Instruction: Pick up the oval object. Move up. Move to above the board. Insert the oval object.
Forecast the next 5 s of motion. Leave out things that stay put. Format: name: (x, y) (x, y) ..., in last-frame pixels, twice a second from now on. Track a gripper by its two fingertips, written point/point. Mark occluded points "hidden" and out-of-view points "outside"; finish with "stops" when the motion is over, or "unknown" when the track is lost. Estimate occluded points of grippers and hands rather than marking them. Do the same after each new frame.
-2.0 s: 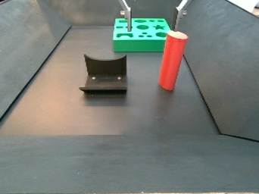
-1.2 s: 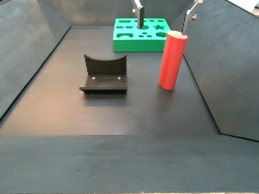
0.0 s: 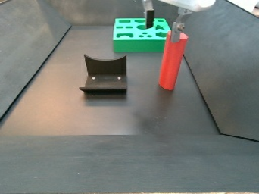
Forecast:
red oval peg: (172, 60) (172, 60) (172, 60) (172, 60) (172, 60) (172, 60) (173, 60) (173, 59) (176, 54) (184, 40) (197, 31)
gripper: (150, 28)/(173, 41) (163, 31)/(185, 43) (165, 35)/(187, 48) (164, 42)/(185, 56) (164, 44)/(185, 58) (163, 46)/(185, 59) (167, 48)/(178, 54) (167, 48)/(178, 54) (166, 45)/(177, 51) (175, 27)/(188, 32) (194, 8)/(210, 14)

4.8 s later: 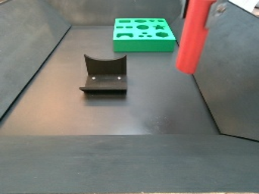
red oval peg: (194, 34) (202, 26) hidden hidden hidden hidden hidden hidden (143, 1) (143, 2) (142, 5)
gripper: (188, 20)/(203, 25) outside outside outside outside outside outside outside outside outside outside

